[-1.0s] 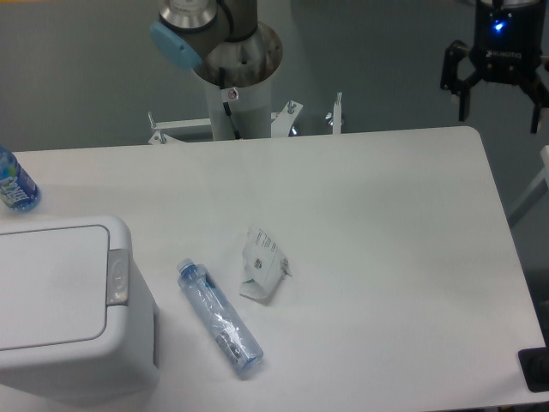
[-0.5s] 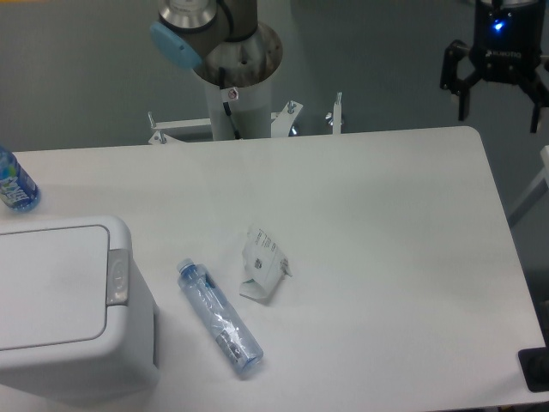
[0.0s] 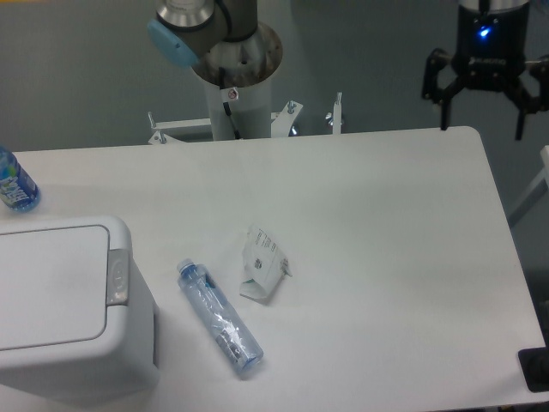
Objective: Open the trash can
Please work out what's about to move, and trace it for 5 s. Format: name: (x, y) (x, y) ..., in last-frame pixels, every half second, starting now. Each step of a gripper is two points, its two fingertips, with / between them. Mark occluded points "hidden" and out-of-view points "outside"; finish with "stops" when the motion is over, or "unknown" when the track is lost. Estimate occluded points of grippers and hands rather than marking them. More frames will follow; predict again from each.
gripper: (519, 134)/(449, 127) (468, 163)/(396, 159) (391, 195)/(318, 194) (286, 243)/(215, 236) (226, 275)/(157, 263) (201, 283)/(133, 271) (187, 290)/(118, 277) (186, 293)/(118, 280) (188, 294)/(120, 282) stops

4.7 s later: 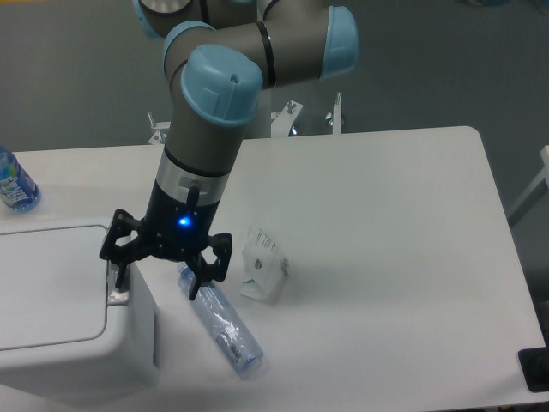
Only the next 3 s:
gripper: (188, 295)/(121, 283) (189, 296)/(122, 284) (188, 296)/(120, 283) (288, 276)/(212, 278) (445, 230)/(367, 241) (505, 196)/(431, 197) (517, 190)/(444, 188)

